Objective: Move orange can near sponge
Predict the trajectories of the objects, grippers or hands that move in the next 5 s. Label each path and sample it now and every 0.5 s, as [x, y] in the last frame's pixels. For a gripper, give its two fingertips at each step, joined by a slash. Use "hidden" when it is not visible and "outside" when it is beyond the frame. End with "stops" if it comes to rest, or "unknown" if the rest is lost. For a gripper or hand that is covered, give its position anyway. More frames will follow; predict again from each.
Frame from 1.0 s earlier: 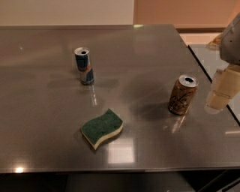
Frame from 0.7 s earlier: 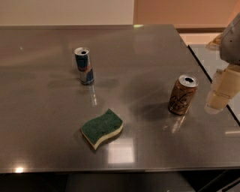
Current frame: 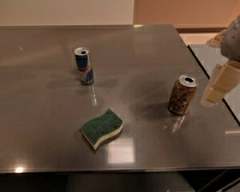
orange soda can: [183, 95] [183, 95] [183, 95] [182, 94] [180, 93] [177, 91] [169, 90] [157, 89] [145, 89] [138, 96] [134, 100]
robot gripper: [205, 104]/[205, 44] [200, 103]/[203, 48] [194, 105]/[197, 55] [188, 105]/[190, 61] [182, 100]/[184, 66] [176, 94]/[178, 70] [166, 92]/[168, 72] [155, 92]/[155, 71] [144, 92]/[142, 71] [137, 99]/[135, 76] [133, 104]/[129, 81]

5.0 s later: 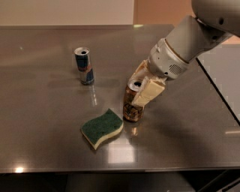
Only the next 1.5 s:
robot gripper: [133, 104]/[129, 81] [133, 107]/[129, 79] [134, 110]/[128, 77] [134, 112]/[127, 75]

